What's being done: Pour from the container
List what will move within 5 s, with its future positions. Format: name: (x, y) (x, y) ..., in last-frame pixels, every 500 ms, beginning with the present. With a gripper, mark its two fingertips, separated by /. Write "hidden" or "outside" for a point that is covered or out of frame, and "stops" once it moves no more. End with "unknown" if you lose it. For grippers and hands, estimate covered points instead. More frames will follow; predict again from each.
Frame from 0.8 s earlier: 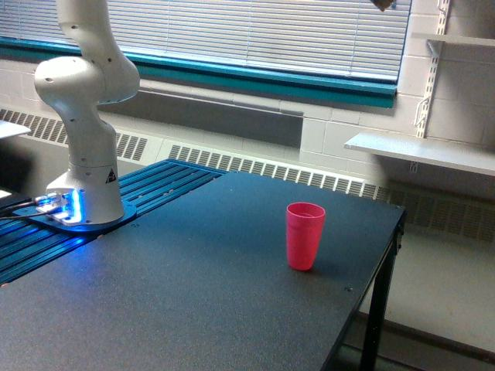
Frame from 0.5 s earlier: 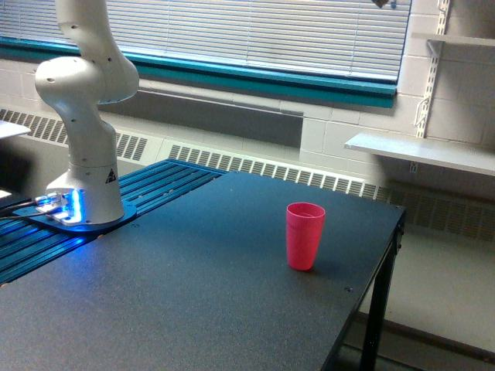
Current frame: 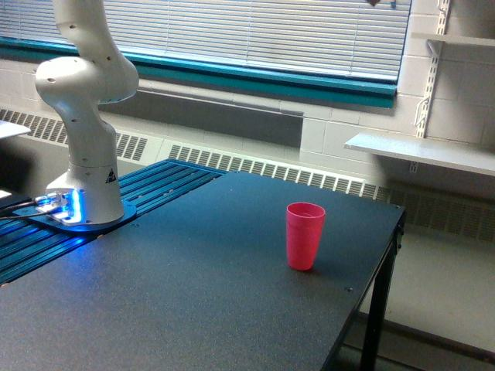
clear plastic cup: (373, 2) (369, 11) (362, 25) (340, 57) (318, 91) (301, 115) (285, 133) (278, 143) (271, 153) (271, 158) (272, 163)
gripper: outside (372, 7)/(372, 8) (356, 35)/(356, 36) (334, 69)/(334, 70) (313, 101)/(313, 101) (296, 126)/(296, 126) (280, 144)/(280, 145) (272, 155)/(271, 155) (267, 160)/(266, 160) (263, 167)/(263, 167) (264, 171)/(263, 171)

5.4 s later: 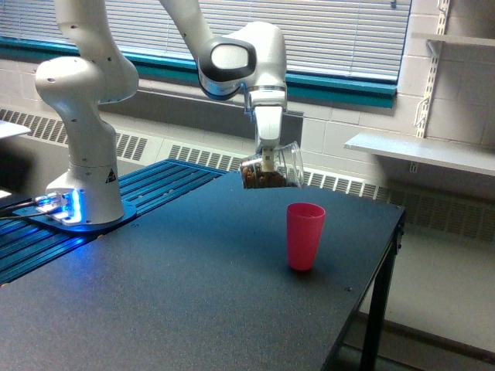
clear plastic cup: (272, 167) (272, 168) (272, 169) (272, 170) (273, 169) (276, 168) (275, 167) (275, 166) (275, 164) (276, 161) (278, 157)
gripper: (268, 173)/(268, 173) (267, 175)/(267, 175) (267, 174)/(267, 174) (268, 174)/(267, 174) (269, 173)/(268, 174) (272, 171)/(271, 172) (269, 171)/(268, 172) (270, 168)/(269, 169) (270, 166)/(269, 167) (271, 162)/(270, 163) (273, 158)/(272, 159)

